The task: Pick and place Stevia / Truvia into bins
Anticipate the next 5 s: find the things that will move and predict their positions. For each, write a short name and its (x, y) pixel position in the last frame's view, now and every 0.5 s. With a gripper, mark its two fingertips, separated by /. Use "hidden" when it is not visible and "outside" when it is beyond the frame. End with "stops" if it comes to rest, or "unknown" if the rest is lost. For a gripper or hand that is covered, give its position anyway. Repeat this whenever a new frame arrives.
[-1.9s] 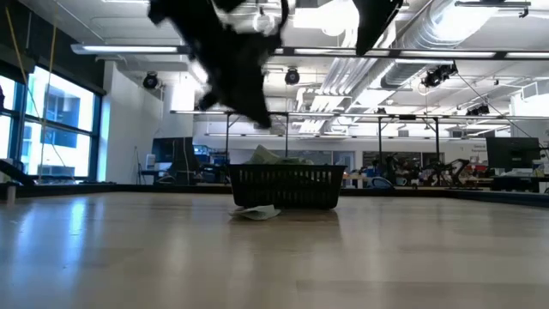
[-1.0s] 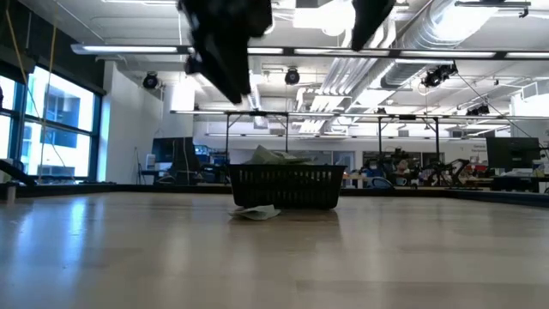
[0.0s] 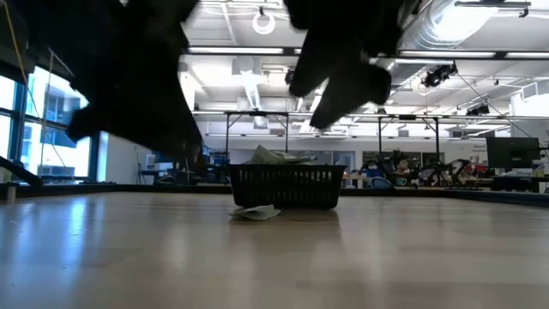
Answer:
pale green sweetener packet: (259, 213) (268, 213) (301, 215) (314, 215) (314, 215) (313, 215) (312, 215) (293, 188) (270, 139) (268, 133) (274, 156)
pale green sweetener packet: (248, 211) (256, 213) (287, 214) (299, 215) stops
robot's left gripper: (181, 153)/(197, 138) (253, 210)/(270, 201) (315, 183)/(332, 174) (156, 157)/(163, 156) (37, 138)/(48, 134) (28, 135)/(42, 130) stops
robot's right gripper: (288, 101)/(307, 135) (342, 105)/(351, 120) (355, 115)/(360, 125) (356, 142)/(321, 140) (342, 214)/(291, 189) (324, 210)/(297, 199) (327, 228)/(294, 210) (320, 217)/(318, 216) (256, 84)/(256, 84) (287, 155)/(286, 155) (283, 122)/(278, 120)

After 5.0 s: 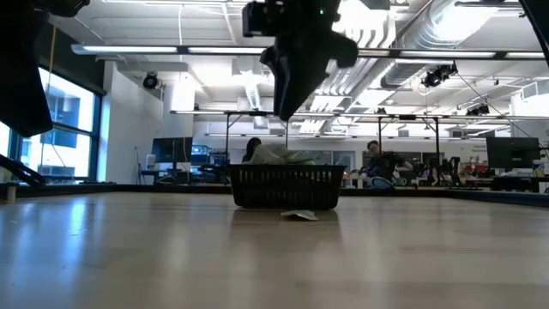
pale green sweetener packet: (299, 215) (299, 215) (299, 215) (281, 214) (263, 214) (268, 161) (278, 112) (288, 137) (293, 152) stops
robot's left gripper: (28, 135)/(40, 132) (79, 188)/(96, 184) (253, 167)/(285, 148) (260, 211)/(305, 205) (247, 231)/(289, 237) (220, 231)/(221, 232) (290, 95)/(290, 95) (285, 162)/(290, 163) (294, 104)/(311, 101) (310, 21)/(332, 3) (383, 19)/outside
robot's right gripper: (283, 122)/(278, 120) (336, 94)/(323, 99) (439, 87)/(431, 91) (463, 117)/(451, 115) (472, 115)/(461, 115) (470, 114)/(460, 114) (459, 107)/(451, 107) (459, 106)/(452, 106) (459, 106)/(452, 106) (451, 6)/(438, 31) outside

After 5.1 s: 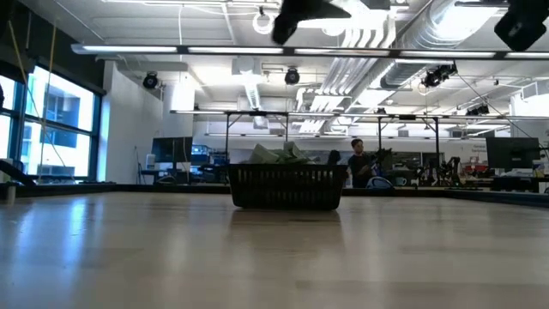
robot's left gripper: (356, 15)/outside (215, 12)/outside (141, 74)/(133, 50) (139, 61)/(130, 38) (138, 55)/(127, 32) (137, 56)/(125, 33) (134, 58)/(120, 34) (134, 57)/(119, 34) (135, 56)/(118, 35) (133, 55)/(116, 34) (134, 53)/(117, 31)
robot's right gripper: outside outside/(479, 21) outside/(471, 15) (502, 0)/(484, 27) outside/(464, 5) outside/(434, 29) (434, 51)/(424, 74) (427, 69)/(420, 90) (444, 53)/(430, 77) (484, 39)/(453, 69) (453, 62)/(433, 71)

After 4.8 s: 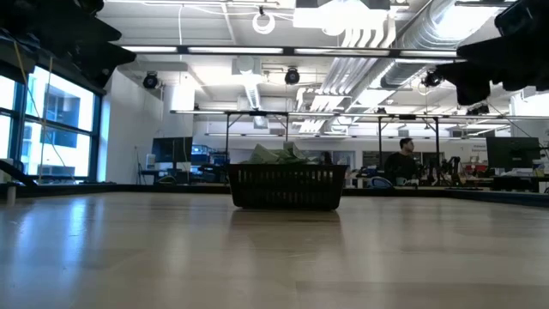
robot's left gripper: (133, 53)/(117, 31) (134, 52)/(118, 29) (135, 52)/(118, 30) (135, 91)/(129, 77) (117, 107)/(112, 95) (136, 111)/(132, 97) (144, 80)/(132, 66) (136, 65)/(118, 58) stops

